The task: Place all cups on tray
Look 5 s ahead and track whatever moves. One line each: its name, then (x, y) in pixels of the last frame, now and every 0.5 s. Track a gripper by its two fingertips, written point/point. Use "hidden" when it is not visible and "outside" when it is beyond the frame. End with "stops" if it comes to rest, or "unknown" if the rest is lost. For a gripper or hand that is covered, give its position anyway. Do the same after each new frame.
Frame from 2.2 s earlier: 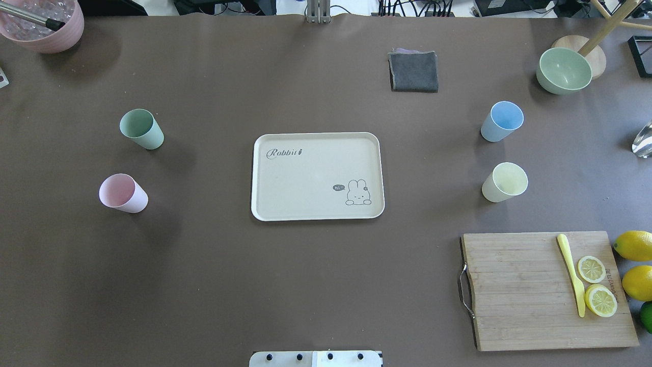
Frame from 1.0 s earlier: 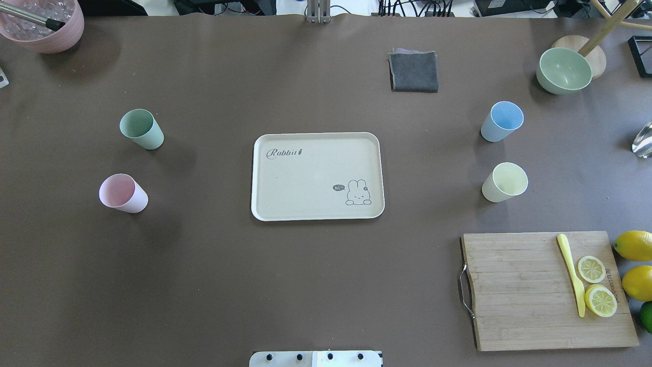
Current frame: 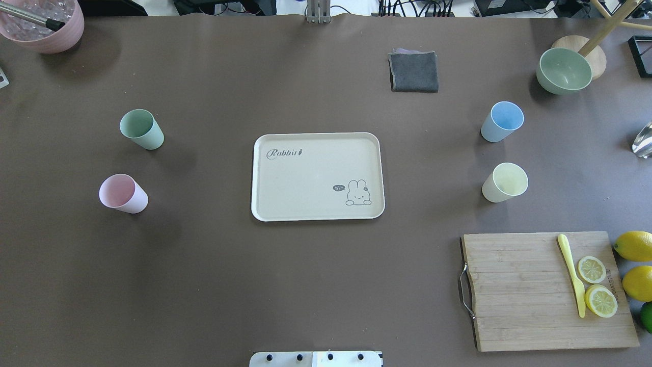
green cup: (142, 128) (142, 128) (142, 128) (142, 129) (154, 119) (197, 117) (249, 125) (265, 140) stops
robot's left gripper: outside (50, 70)/(85, 82) (98, 96)/(128, 105) (123, 118)/(139, 123) (137, 120)/(138, 120) (186, 103)/(187, 103) (239, 125)/(240, 126) (251, 139)/(252, 139) (226, 114)/(249, 118) (161, 77)/(200, 86) (139, 63)/(177, 74)
robot's right gripper: (631, 79)/outside (556, 83)/(597, 80) (534, 85)/(575, 84) (532, 88)/(572, 86) (533, 90)/(574, 88) (536, 94)/(576, 92) (538, 97)/(578, 95) (538, 99)/(578, 97) (532, 100)/(570, 98) (518, 107)/(551, 106) (510, 125)/(532, 123)

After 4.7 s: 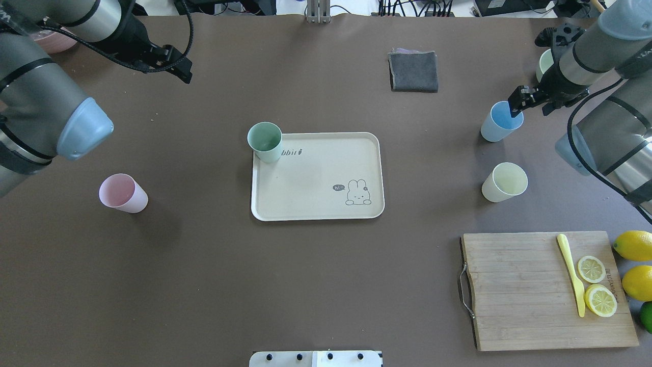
blue cup: (502, 121) (501, 126) (471, 112) (430, 106) (373, 130) (362, 140) stops
pink cup: (123, 193) (123, 193) (123, 193) (123, 193) (123, 193) (123, 193) (123, 193) (123, 193) (130, 194) (166, 177) (203, 174)
robot's left gripper: (150, 69)/(189, 79) (135, 61)/(174, 71) (97, 55)/(135, 67) (42, 84)/(79, 99) (30, 102)/(67, 115) (34, 106)/(71, 118) (51, 147)/(86, 156) (80, 181)/(112, 188) (109, 194)/(118, 196) (145, 178)/(146, 178) (204, 168)/(205, 168)
robot's right gripper: (513, 113)/(545, 112) (515, 129)/(522, 129) (493, 114)/(494, 114) (441, 105)/(443, 105) (385, 132)/(386, 132) (370, 135)/(381, 137) (368, 96)/(405, 106) (426, 79)/(469, 84) (480, 83)/(523, 83) (527, 114)/(570, 112) (546, 131)/(587, 129)

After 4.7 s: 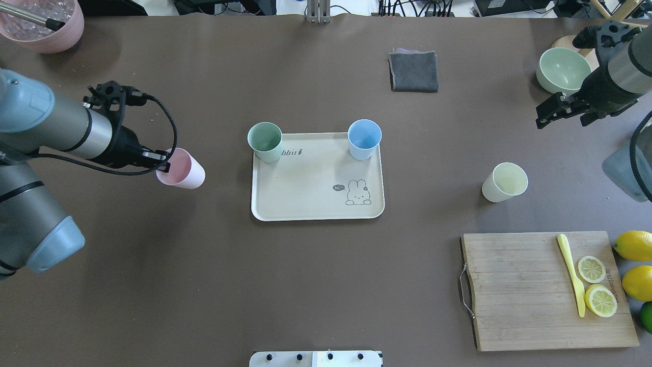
pink cup: (180, 169) (214, 177) (247, 185) (272, 190) stops
pale yellow cup: (505, 181) (505, 181) (505, 181) (505, 181) (505, 181) (496, 179) (463, 169) (406, 162) (379, 180) (373, 192) (372, 192)
robot's left gripper: (166, 168)/(167, 168) (222, 174)/(224, 175) (257, 186)/(258, 186) (238, 166)/(267, 168) (200, 126)/(243, 130) (192, 125)/(235, 130) (171, 114)/(213, 120) (125, 99)/(167, 109) (79, 85)/(120, 98) (56, 83)/(98, 97) outside
robot's right gripper: (538, 124)/(580, 122) (547, 132)/(588, 130) (540, 137)/(581, 137) (527, 151)/(569, 152) (512, 177)/(552, 177) (517, 188)/(527, 188) (479, 167)/(481, 167) (414, 167)/(416, 168) (385, 189)/(387, 190) (377, 172)/(400, 177) (423, 129)/(464, 135)

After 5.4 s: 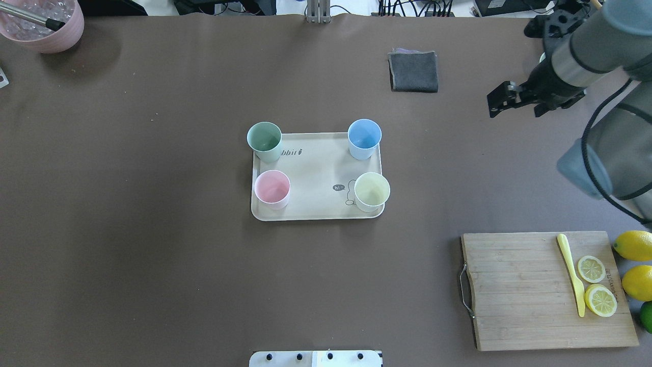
robot's right gripper: (496, 113)/(538, 112) (626, 118)/outside outside outside outside outside outside outside outside stops

